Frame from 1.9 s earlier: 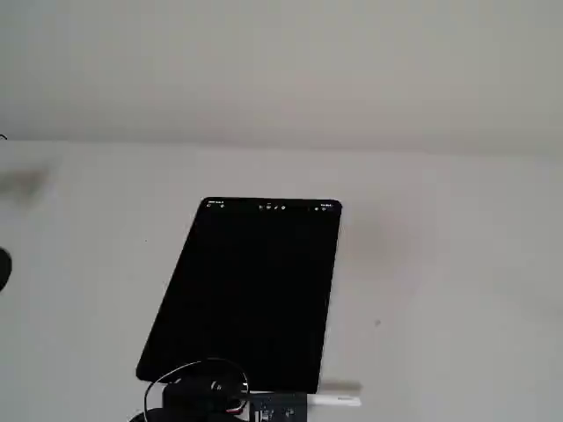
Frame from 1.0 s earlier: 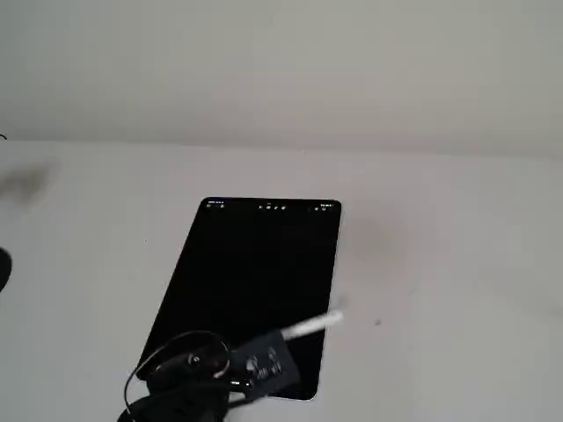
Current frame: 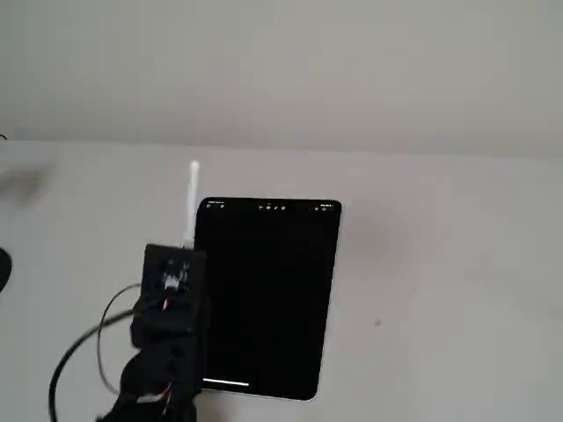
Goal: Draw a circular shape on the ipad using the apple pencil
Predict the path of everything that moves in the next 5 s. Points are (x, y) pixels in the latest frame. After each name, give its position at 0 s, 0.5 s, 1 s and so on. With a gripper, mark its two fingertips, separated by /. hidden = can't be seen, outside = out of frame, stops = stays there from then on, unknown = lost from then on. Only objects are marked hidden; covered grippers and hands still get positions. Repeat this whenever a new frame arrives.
white Apple Pencil: (190, 236) (230, 218) (241, 216) (244, 215) (235, 218) (219, 226) (216, 230) (229, 227) (235, 223) (237, 219) (235, 217)
black robot gripper: (194, 281)/(182, 280) (235, 259)/(223, 258) (248, 252)/(237, 252) (252, 250)/(241, 250) (245, 252)/(233, 253) (231, 260)/(219, 262) (230, 264)/(219, 267) (244, 262)/(232, 265) (250, 258)/(239, 261) (252, 252)/(241, 255) (251, 250)/(239, 253)

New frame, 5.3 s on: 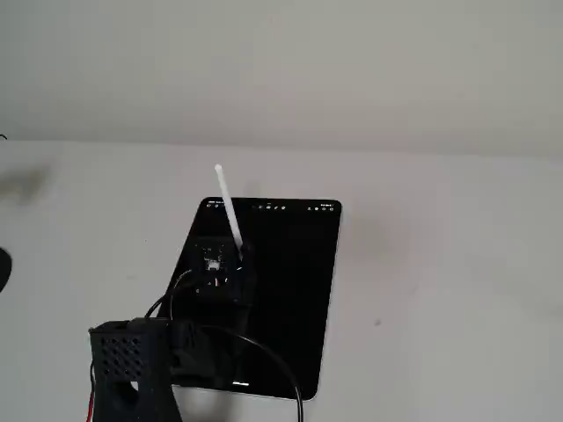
white Apple Pencil: (232, 218) (247, 219) (254, 237) (260, 267) (267, 340) (274, 370) stops
black robot gripper: (247, 251)/(236, 253) (241, 258)/(230, 254) (222, 263)/(215, 254) (209, 282)/(206, 269) (215, 347)/(215, 333) (218, 375)/(218, 360) stops

